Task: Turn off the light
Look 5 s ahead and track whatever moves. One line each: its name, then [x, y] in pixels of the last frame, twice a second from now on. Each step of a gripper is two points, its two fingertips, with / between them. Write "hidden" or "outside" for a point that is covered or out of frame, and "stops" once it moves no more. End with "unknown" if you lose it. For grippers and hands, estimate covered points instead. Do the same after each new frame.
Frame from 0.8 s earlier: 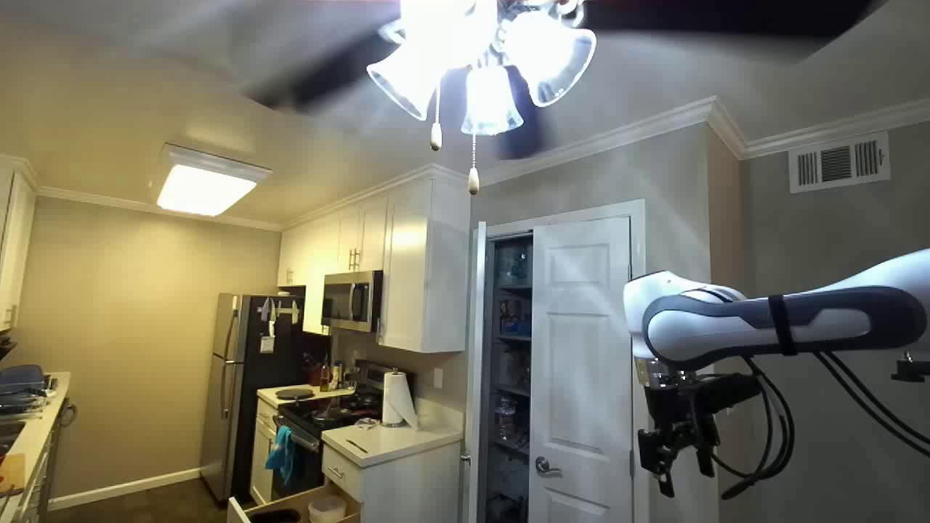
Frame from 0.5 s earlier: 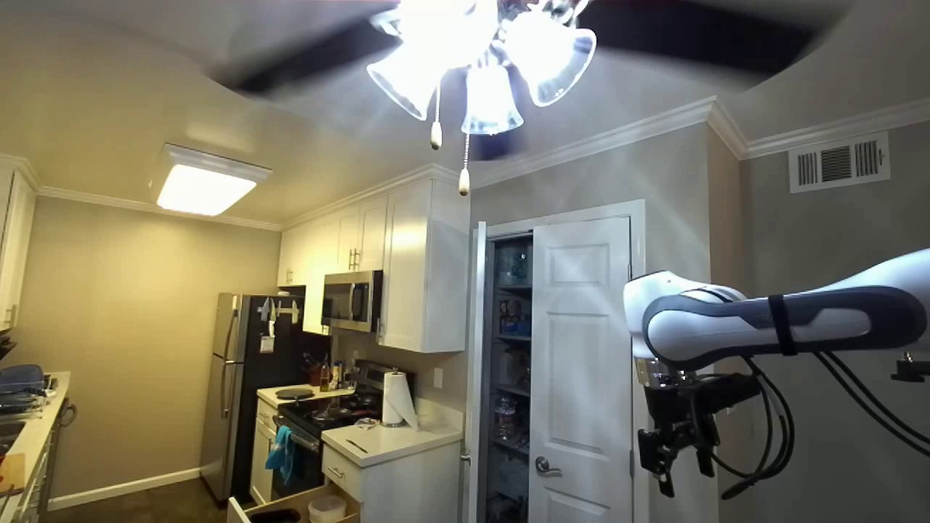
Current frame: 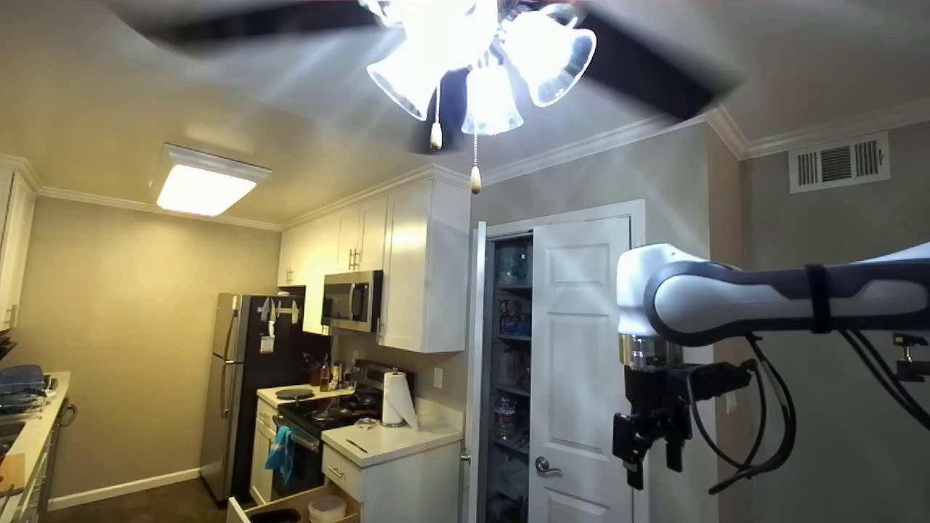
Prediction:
gripper: [675, 469]/[638, 485] [614, 408]/[581, 423] [522, 340]/[482, 332] [485, 255]/[450, 230] [483, 202]/[452, 176] [487, 204]/[455, 185] [482, 186]/[448, 167] [472, 175]/[451, 165] [460, 179]/[457, 178] [460, 188]/[459, 188] [467, 203]/[457, 202]

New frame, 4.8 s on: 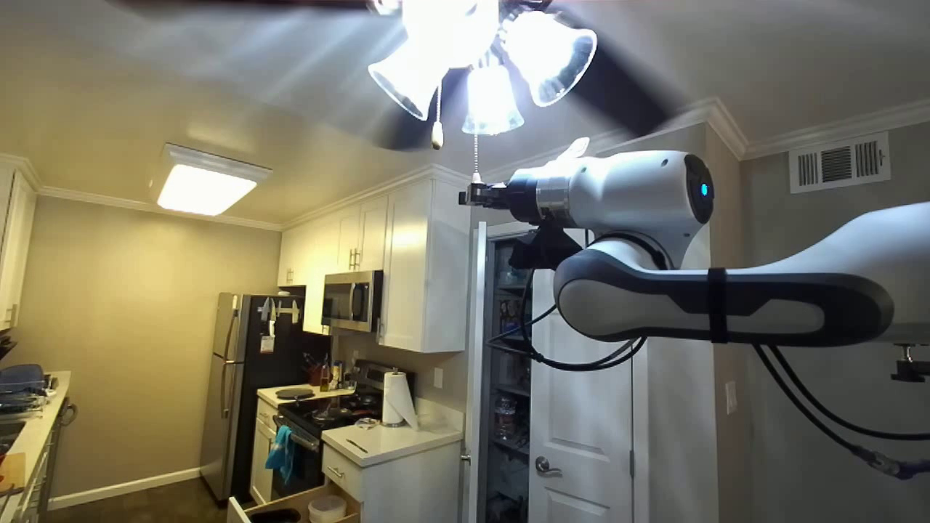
wooden pull-chain knob: [477, 183] [478, 182] [480, 181] [479, 180] [460, 178] [475, 182] [478, 183] [474, 182] [477, 185] [479, 190] [454, 157]
gripper: [463, 199]/[461, 198] [474, 206]/[452, 203] [484, 223]/[445, 220] [486, 199]/[446, 193] [486, 185]/[446, 179] [487, 178]/[447, 174] [488, 185]/[448, 183] [476, 192]/[447, 192] [462, 196]/[453, 196] [464, 203]/[461, 203] [473, 235]/[470, 235]

